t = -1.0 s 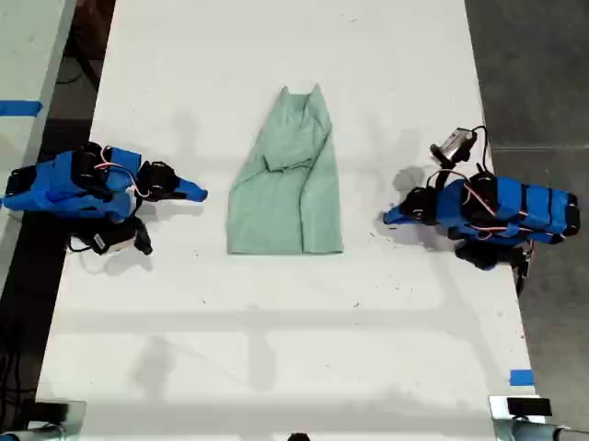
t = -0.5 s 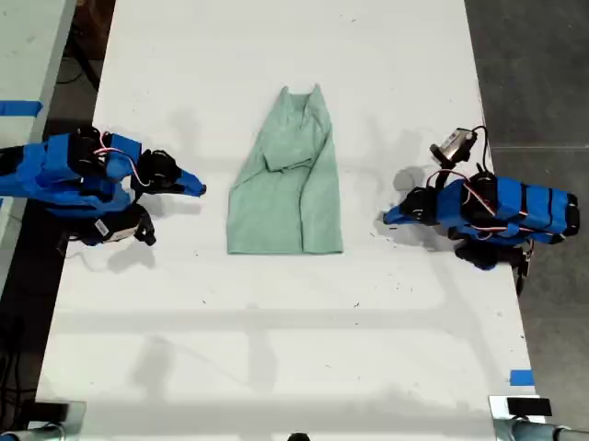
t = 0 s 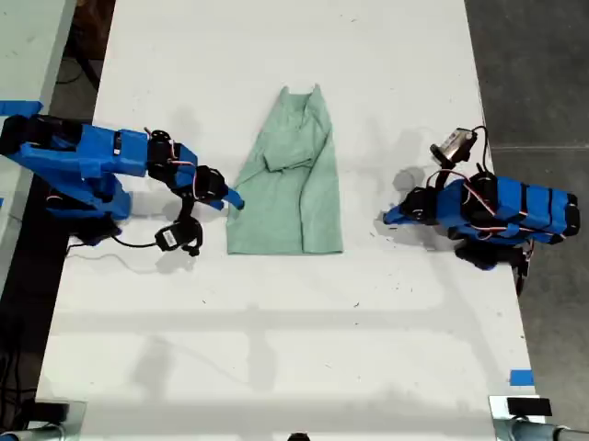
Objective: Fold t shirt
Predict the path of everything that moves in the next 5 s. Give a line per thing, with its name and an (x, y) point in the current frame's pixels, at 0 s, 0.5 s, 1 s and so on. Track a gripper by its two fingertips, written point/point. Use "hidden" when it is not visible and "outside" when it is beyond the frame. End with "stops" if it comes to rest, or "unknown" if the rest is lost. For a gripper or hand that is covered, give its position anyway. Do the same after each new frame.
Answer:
green t-shirt: (289, 185) (287, 185) (293, 182) (298, 181) stops
robot's left gripper: (231, 205)/(241, 204) (236, 205)/(237, 205) (274, 206)/(275, 206) (298, 201)/(298, 201) (303, 179)/(303, 179) (262, 150)/(262, 150) (210, 183)/(210, 183) stops

